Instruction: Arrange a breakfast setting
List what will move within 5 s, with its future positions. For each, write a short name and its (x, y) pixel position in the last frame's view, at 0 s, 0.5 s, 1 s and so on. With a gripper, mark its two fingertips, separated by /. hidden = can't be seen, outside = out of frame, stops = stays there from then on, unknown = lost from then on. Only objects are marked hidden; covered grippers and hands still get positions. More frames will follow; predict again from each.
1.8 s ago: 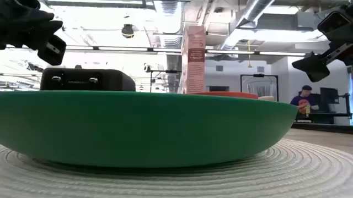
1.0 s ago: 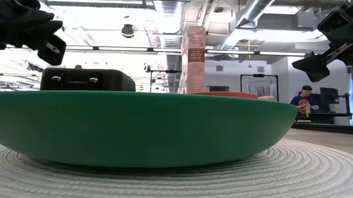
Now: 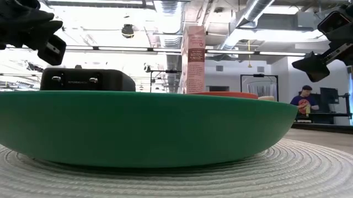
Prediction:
robot's left gripper: (59, 22)/(55, 17) (72, 27)/(68, 23) (83, 21)/(82, 18) (84, 21)/(87, 18) (92, 16)/(100, 12) (104, 33)/(114, 28) (107, 54)/(116, 49) (104, 61)/(114, 58) (103, 65)/(113, 63) (100, 73)/(111, 71) (102, 79)/(112, 78)

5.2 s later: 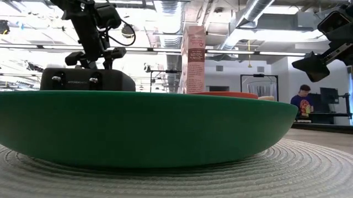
toasted bagel half: hidden hidden (101, 76) (100, 58) (106, 45) (109, 29) (113, 13) (116, 23) (119, 34) (121, 45) (129, 40)
robot's left gripper: (103, 80)/(111, 79) (107, 79)/(107, 79) (104, 69)/(105, 69) (100, 50)/(100, 49) (106, 35)/(106, 35) (113, 19)/(113, 18) (109, 1)/(109, 0) (114, 1)/(113, 0) (117, 15)/(117, 15) (118, 31)/(117, 31) (123, 24)/(122, 24)

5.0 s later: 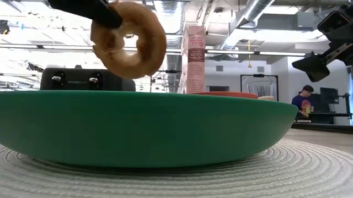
toasted bagel half: (129, 40) (136, 51) (143, 62) (148, 74) (148, 89) (144, 93) (141, 94) hidden hidden hidden hidden
robot's left gripper: (123, 24)/(122, 24) (131, 41)/(131, 42) (138, 50)/(138, 50) (141, 67)/(141, 67) (141, 79)/(141, 80) (141, 84)/(138, 87) (140, 86)/(131, 91) (146, 69)/(134, 73) (154, 36)/(145, 34) (157, 8)/(157, 3) (113, 2)/outside

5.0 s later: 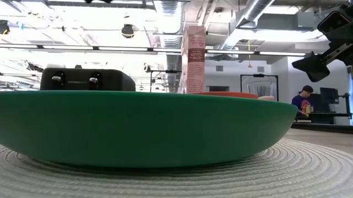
robot's left gripper: (113, 2)/outside outside outside outside outside outside outside outside outside outside outside

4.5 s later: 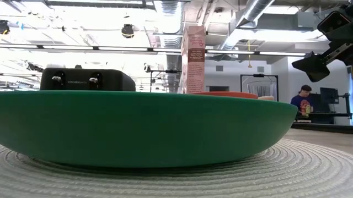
metal spoon: hidden hidden hidden hidden (51, 0) (108, 1) (118, 26) (124, 47) (127, 60) (126, 69) (118, 80)
robot's left gripper: outside outside outside outside outside outside outside (111, 15)/(109, 16) (115, 29)/(113, 30) (118, 42)/(116, 43) (107, 51)/(104, 53)

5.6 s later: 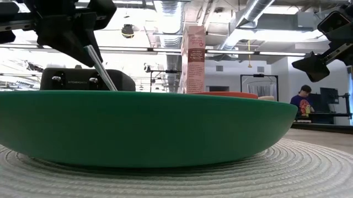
metal spoon: (115, 91) (111, 92) (110, 98) (112, 101) (110, 102) (100, 105) (93, 108) hidden hidden hidden hidden
robot's left gripper: (99, 64)/(96, 66) (92, 67)/(89, 68) (91, 81)/(84, 83) (92, 84)/(85, 86) (83, 86)/(75, 88) (77, 89)/(65, 91) (70, 91)/(49, 93) (73, 90)/(52, 92) (100, 66)/(85, 67) (97, 0)/outside outside

